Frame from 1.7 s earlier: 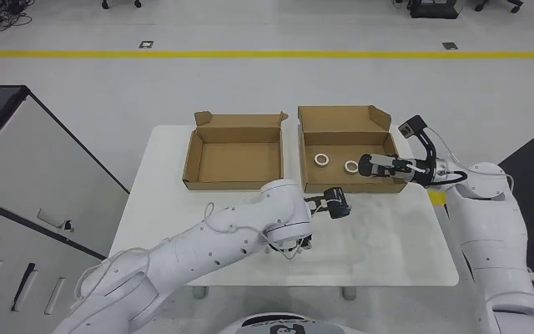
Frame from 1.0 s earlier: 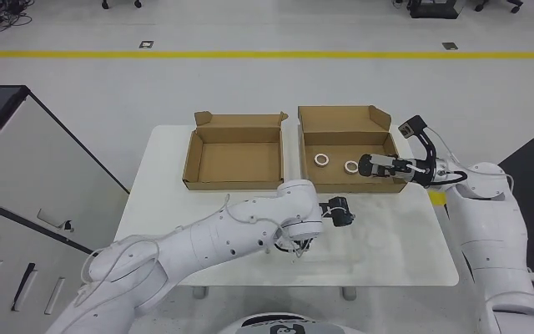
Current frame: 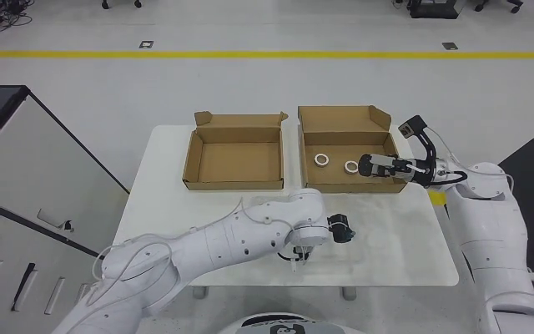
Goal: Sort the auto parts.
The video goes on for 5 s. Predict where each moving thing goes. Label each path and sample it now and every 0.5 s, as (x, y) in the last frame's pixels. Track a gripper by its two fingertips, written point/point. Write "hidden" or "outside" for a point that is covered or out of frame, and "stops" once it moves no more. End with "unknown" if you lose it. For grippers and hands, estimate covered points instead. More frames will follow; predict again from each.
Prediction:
small silver bolt: hidden hidden hidden hidden hidden hidden (305, 196) (317, 187) (325, 179) (310, 173) (248, 151)
left gripper: (300, 252)/(299, 243) (300, 251)/(299, 245) (300, 249)/(299, 245) (302, 241)/(301, 237) (304, 229)/(303, 225) (305, 219)/(304, 215) (305, 204)/(304, 200) (316, 188)/(315, 184) (322, 181)/(322, 177) (306, 175)/(308, 170) (244, 154)/(249, 148)

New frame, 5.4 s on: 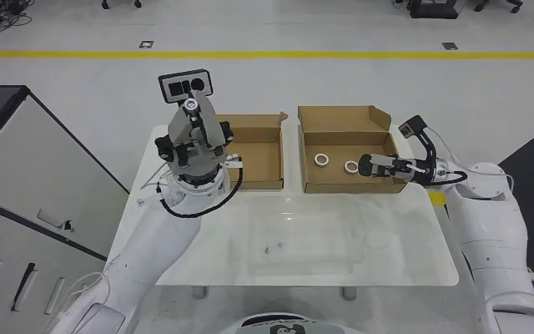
small silver bolt: (191, 105) (263, 127) (264, 131) (265, 135) (239, 134) (233, 137) (229, 139) (229, 139) (229, 139) (242, 138) (298, 137)
left gripper: (189, 109)/(194, 105) (259, 130)/(261, 124) (259, 134)/(262, 127) (260, 138)/(263, 131) (234, 138)/(239, 132) (228, 140)/(234, 135) (224, 142)/(231, 136) (224, 142)/(231, 136) (224, 142)/(231, 136) (238, 141)/(244, 136) (295, 139)/(296, 134)

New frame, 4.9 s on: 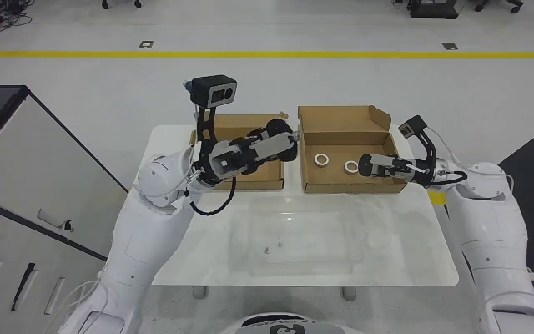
small silver bolt: (295, 136) (307, 139) (306, 146) (298, 149) (284, 151) hidden hidden hidden hidden hidden hidden
left gripper: (293, 139)/(294, 134) (305, 142)/(305, 137) (304, 149)/(304, 144) (296, 152)/(296, 147) (283, 152)/(282, 148) (273, 152)/(272, 148) (265, 152)/(264, 147) (259, 154)/(258, 150) (257, 161)/(255, 157) (254, 168)/(253, 164) (253, 171)/(251, 161)

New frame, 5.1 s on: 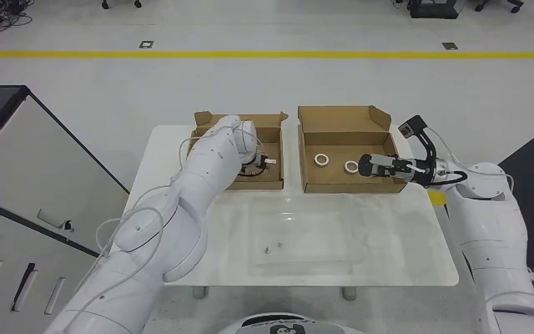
left gripper: (254, 170)/(251, 159) (275, 144)/(270, 138) (290, 159)/(287, 154) (289, 188)/(286, 183) (288, 217)/(285, 211) (291, 240)/(287, 230) (288, 245)/(285, 234) (283, 247)/(281, 237) (281, 249)/(279, 238) stops

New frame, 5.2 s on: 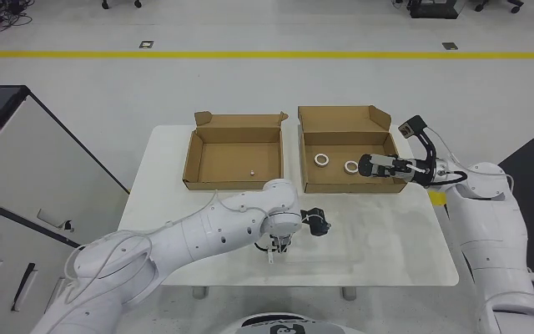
small silver bolt: hidden hidden hidden hidden (308, 195) (315, 159) (304, 147) (277, 122) (266, 115) (272, 130) (262, 135)
left gripper: (280, 246)/(279, 242) (280, 245)/(279, 241) (287, 228)/(286, 224) (288, 223)/(287, 219) (307, 197)/(306, 193) (312, 160)/(312, 156) (301, 149)/(301, 144) (272, 125)/(275, 119) (260, 119)/(264, 112) (267, 133)/(270, 126) (257, 138)/(260, 132)

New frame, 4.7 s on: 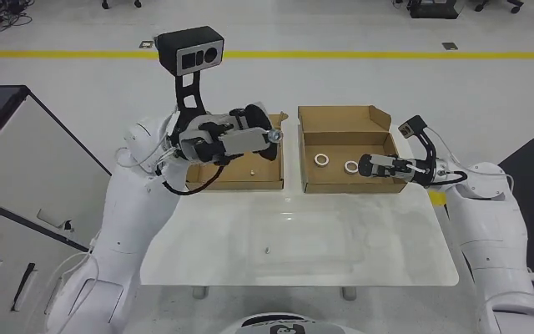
small silver bolt: (275, 135) (253, 135) (232, 135) (213, 135) (203, 135) (259, 142) (299, 155) hidden hidden hidden hidden
left gripper: (270, 139)/(272, 132) (248, 138)/(253, 132) (227, 138)/(233, 133) (207, 138)/(216, 133) (197, 138)/(207, 134) (256, 144)/(260, 140) (298, 157)/(298, 153) (274, 166)/(274, 162) (256, 158)/(256, 154) (253, 158)/(253, 154) (241, 163)/(241, 159)

